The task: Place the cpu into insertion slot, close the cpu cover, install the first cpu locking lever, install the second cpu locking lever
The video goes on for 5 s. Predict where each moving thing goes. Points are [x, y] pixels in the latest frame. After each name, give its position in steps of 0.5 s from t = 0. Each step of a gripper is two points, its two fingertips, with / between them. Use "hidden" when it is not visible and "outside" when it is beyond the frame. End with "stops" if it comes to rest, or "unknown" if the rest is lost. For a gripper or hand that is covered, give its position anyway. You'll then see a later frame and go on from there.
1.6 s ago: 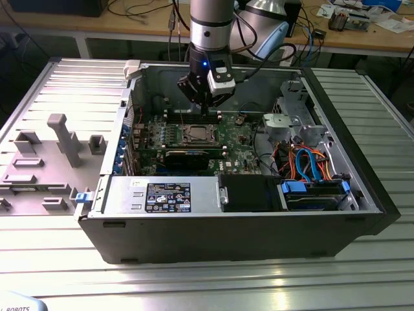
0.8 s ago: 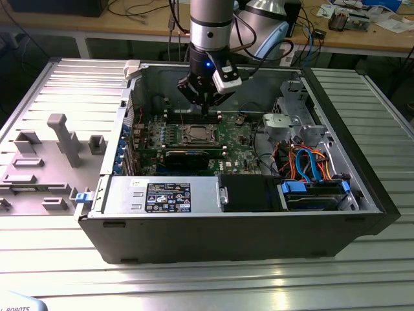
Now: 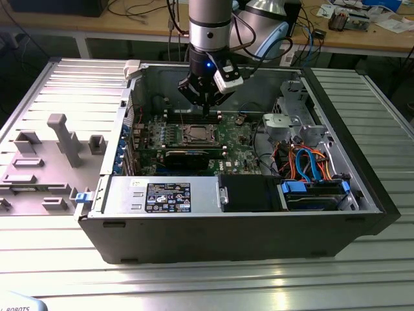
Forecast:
gripper: [206, 117]/[206, 117] [206, 117]/[206, 117] [206, 117]/[206, 117] [205, 117]/[205, 117] [205, 117]/[205, 117] [205, 117]/[205, 117] [197, 117]/[197, 117] [195, 117]/[194, 117] [193, 117]/[193, 117] [189, 117]/[189, 117] [188, 117]/[188, 117]

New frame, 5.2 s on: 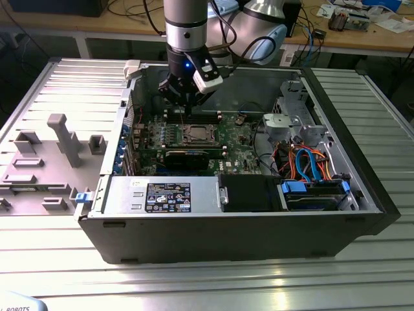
gripper: [188, 117]/[188, 117] [188, 117]/[188, 117] [188, 117]/[187, 117] [181, 117]/[181, 117] [176, 118]/[175, 118] [175, 118]/[175, 118] [175, 118]/[175, 118] [175, 117]/[175, 117] [175, 116]/[174, 116] [175, 113]/[174, 113] [176, 111]/[176, 111]

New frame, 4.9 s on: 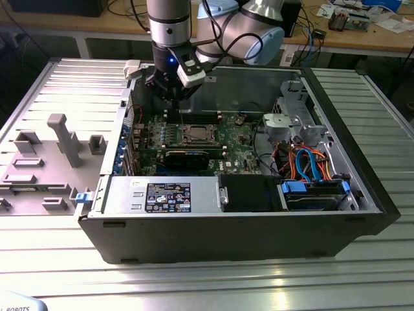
gripper: [175, 112]/[175, 112] [180, 112]/[179, 112] [185, 112]/[185, 112] [190, 112]/[190, 112] [193, 112]/[193, 112] [196, 113]/[196, 113] [197, 113]/[197, 113] [195, 114]/[194, 114] [189, 115]/[189, 115] [186, 117]/[185, 117] [179, 118]/[179, 118]

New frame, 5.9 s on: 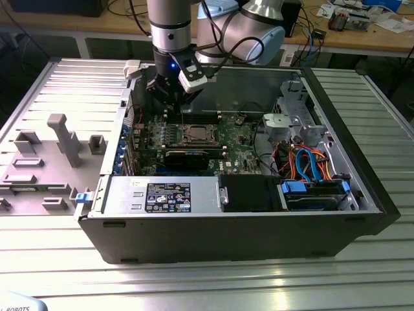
metal cpu locking lever: [182, 114] [183, 114] [183, 114] [186, 114] [191, 116] [195, 118] stops
gripper: [177, 116]/[177, 116] [177, 112]/[177, 112] [178, 112]/[178, 112] [183, 112]/[182, 112] [184, 112]/[184, 112] [185, 112]/[185, 112] [185, 112]/[185, 112] [186, 112]/[185, 112] [191, 114]/[191, 114] [194, 114]/[194, 114] [196, 115]/[195, 115]

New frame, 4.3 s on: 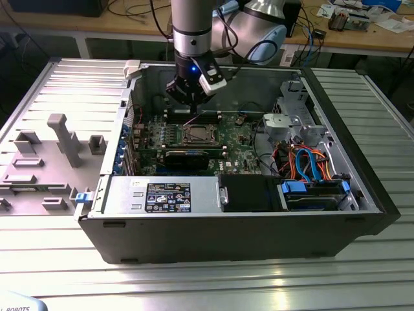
gripper: [194, 114]/[193, 114] [195, 115]/[195, 115] [197, 116]/[196, 116] [199, 116]/[198, 116] [200, 117]/[200, 117] [201, 118]/[201, 118] [203, 118]/[203, 118] [204, 120]/[204, 120] stops

